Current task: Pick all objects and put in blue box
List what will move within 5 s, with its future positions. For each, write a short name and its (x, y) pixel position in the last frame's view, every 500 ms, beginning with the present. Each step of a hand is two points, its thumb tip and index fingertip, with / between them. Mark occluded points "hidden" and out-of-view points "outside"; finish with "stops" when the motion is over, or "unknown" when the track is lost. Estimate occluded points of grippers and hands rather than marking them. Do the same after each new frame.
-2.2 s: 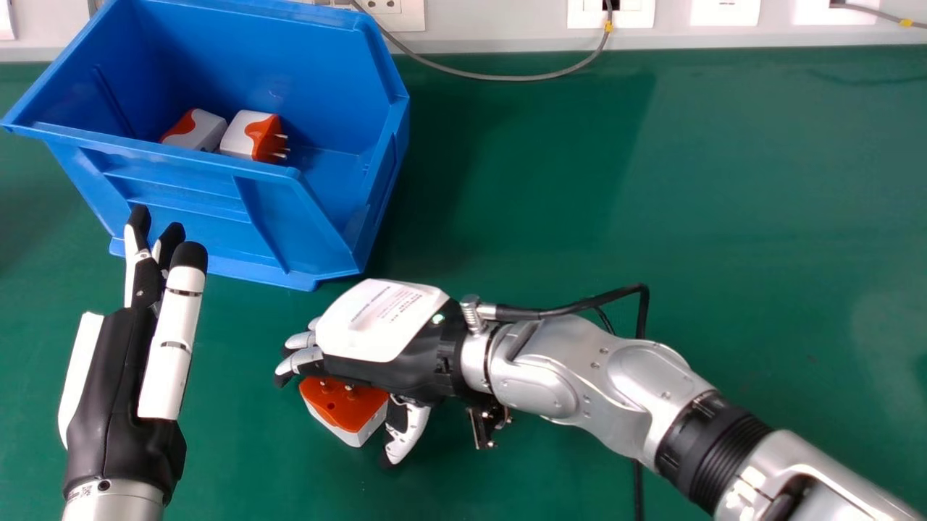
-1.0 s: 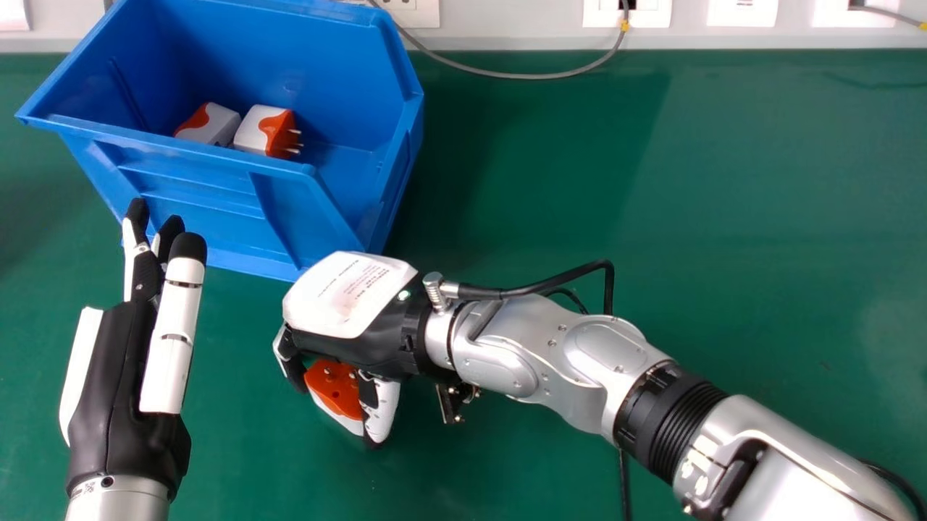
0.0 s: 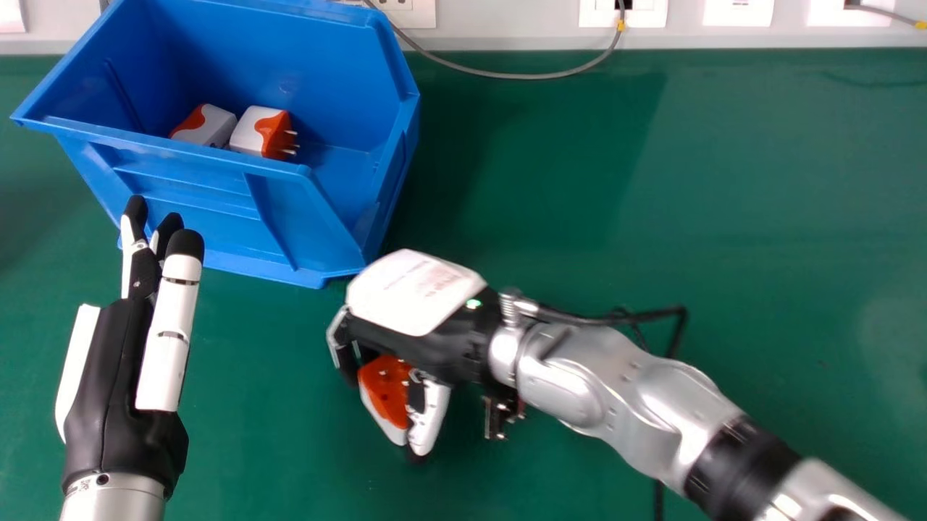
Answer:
orange and white plug adapter: (390, 398) (475, 350) (504, 207) (421, 151) (353, 106) (342, 99) (328, 95) (309, 95) (302, 142) (295, 188) hidden
left robot hand: (185, 240)/(136, 204) (183, 239)/(135, 204) (184, 236)/(136, 201) (176, 255)/(125, 221) (168, 273)/(115, 240) (161, 286)/(113, 252) (157, 292)/(112, 257) (158, 288)/(112, 253) (164, 289)/(114, 254) (171, 289)/(117, 255) (175, 285)/(121, 249)
right robot hand: (416, 453)/(349, 375) (482, 412)/(440, 318) (498, 269)/(471, 177) (424, 217)/(386, 121) (364, 174)/(317, 76) (359, 166)/(308, 71) (348, 162)/(294, 68) (327, 164)/(274, 68) (311, 145)/(274, 34) (295, 126)/(275, 0) (289, 126)/(275, 0)

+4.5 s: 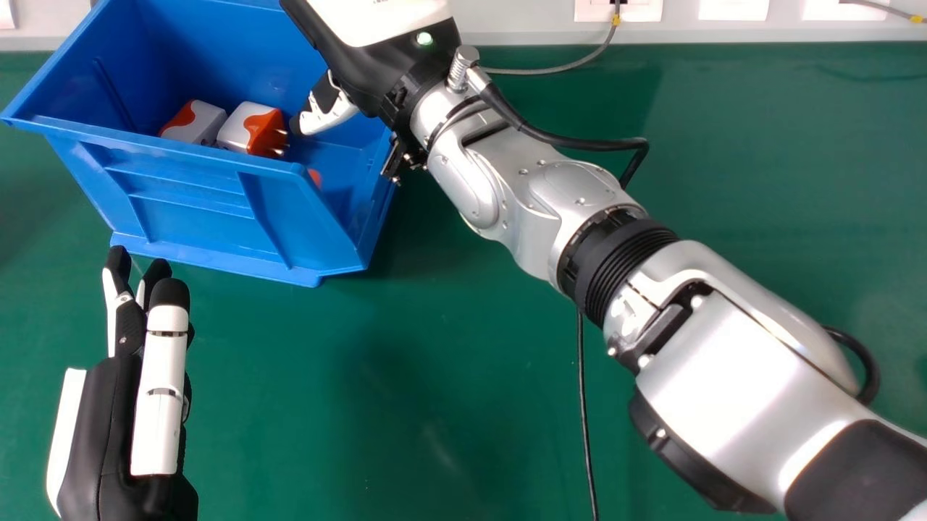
left robot hand: (171, 289)/(117, 255) (175, 285)/(121, 249) (180, 272)/(120, 234) (172, 259)/(116, 226) (165, 256)/(113, 230) (168, 278)/(116, 252) (154, 289)/(103, 263) (162, 313)/(116, 260) (152, 350)/(100, 292) (162, 338)/(111, 281) (171, 325)/(122, 271)
right robot hand: (295, 126)/(275, 0) (289, 126)/(275, 0) (324, 100)/(362, 0) (458, 200)/(540, 35) (558, 263)/(655, 119) (623, 258)/(672, 174) (697, 255)/(698, 198) (711, 255)/(708, 194) (736, 262)/(743, 207) (730, 252)/(738, 197) (725, 241)/(733, 186)

